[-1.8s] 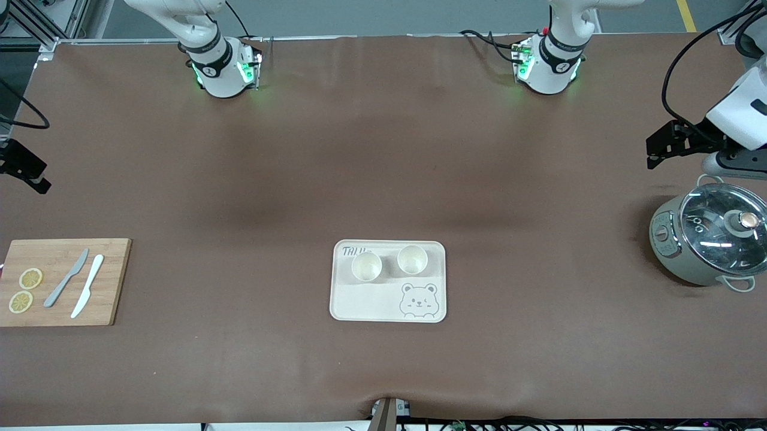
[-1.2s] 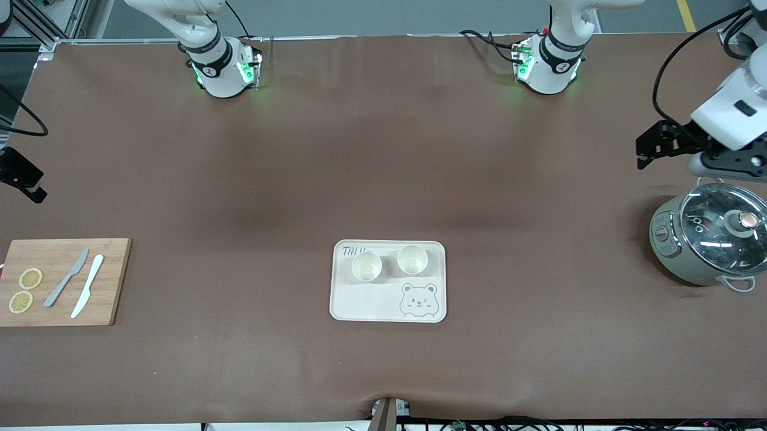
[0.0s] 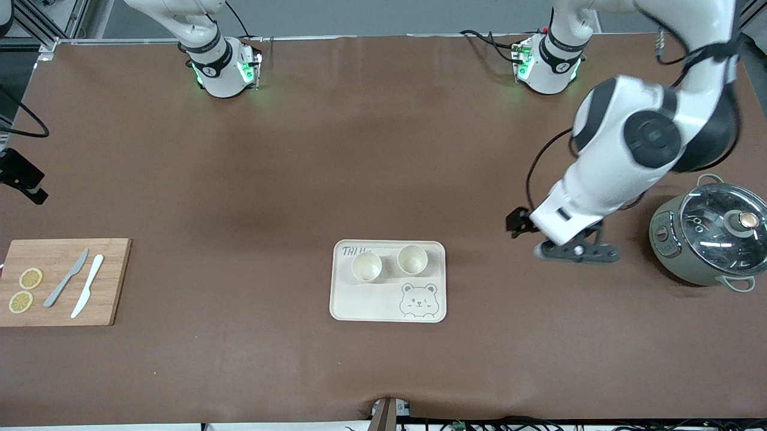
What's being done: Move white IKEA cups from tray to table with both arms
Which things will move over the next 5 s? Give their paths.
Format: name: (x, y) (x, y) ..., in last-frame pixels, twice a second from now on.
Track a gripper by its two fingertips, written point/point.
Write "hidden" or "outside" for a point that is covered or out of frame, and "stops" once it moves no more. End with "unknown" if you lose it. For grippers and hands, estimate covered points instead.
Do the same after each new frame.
robot's left gripper: (515, 234)/(558, 237) (457, 267)/(493, 267) (430, 265)/(465, 264) (422, 266)/(455, 263) (418, 266)/(451, 262) (416, 262)/(448, 258) (413, 261)/(445, 255) (414, 261)/(445, 255) (417, 259)/(435, 254) (425, 257)/(426, 257) (426, 258)/(428, 258)
robot's right gripper: outside/(43, 201) outside/(43, 201) outside/(43, 201) outside/(43, 201) outside/(42, 201) outside/(49, 203) (10, 203)/(62, 205) (58, 208)/(108, 207) (133, 220)/(177, 220) (240, 267)/(277, 269) (292, 276)/(326, 278)

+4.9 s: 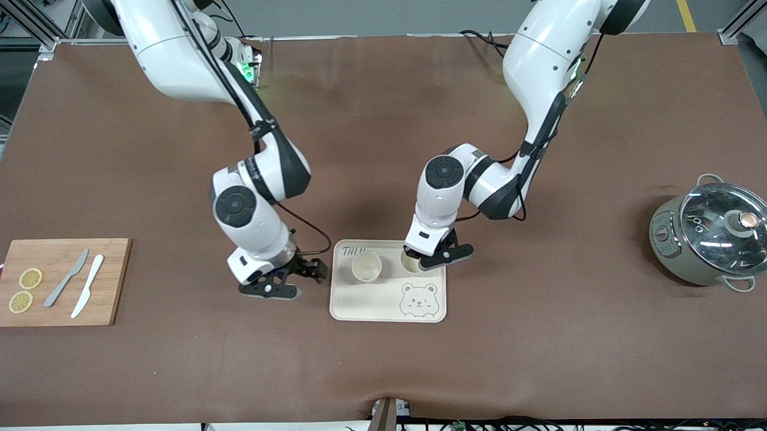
white cup: (413, 257) (451, 233) (489, 209) (527, 185) (530, 190) (531, 195) stops
white cup: (367, 267) (367, 267) (367, 267) (367, 267) (367, 267) (367, 267) (367, 267) (363, 263) (330, 256) (296, 250) (207, 229)
robot's left gripper: (425, 259)/(427, 259) (447, 231)/(449, 231) (496, 201)/(497, 201) (540, 186)/(541, 186) (542, 195)/(543, 195) (542, 197)/(543, 197) (533, 196)/(555, 196) (535, 193)/(566, 192) (555, 176)/(589, 172) (597, 172)/(636, 168) (622, 164)/(666, 162)
robot's right gripper: (283, 277)/(317, 279) (301, 274)/(335, 277) (320, 264)/(353, 266) (331, 258)/(364, 259) (337, 263)/(369, 263) (340, 264)/(372, 264) (348, 267)/(363, 267) (356, 266)/(357, 266) (350, 266)/(351, 266) (291, 255)/(292, 255) (190, 235)/(192, 235)

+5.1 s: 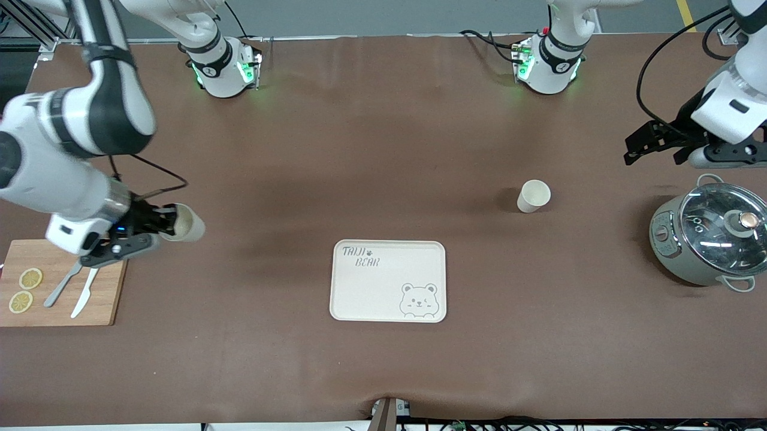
white cup: (185, 224) (156, 230) (175, 241) (191, 249) (197, 251) stops
robot's left gripper: (628, 161)/(675, 160) (633, 159)/(683, 162) (624, 158)/(676, 164) (622, 158)/(673, 164) (623, 162)/(674, 165) (615, 174)/(663, 176) (636, 175)/(684, 176) (631, 178)/(679, 180) (638, 187)/(687, 188) (651, 186)/(704, 188) (644, 173)/(695, 176)
robot's right gripper: (170, 232)/(171, 231) (144, 240)/(145, 239) (165, 250)/(167, 249) (184, 259)/(185, 259) (187, 262)/(188, 261) (188, 262)/(191, 260) (176, 266)/(200, 253) (146, 266)/(178, 246) (68, 210)/(110, 198) outside/(29, 160) outside/(37, 167)

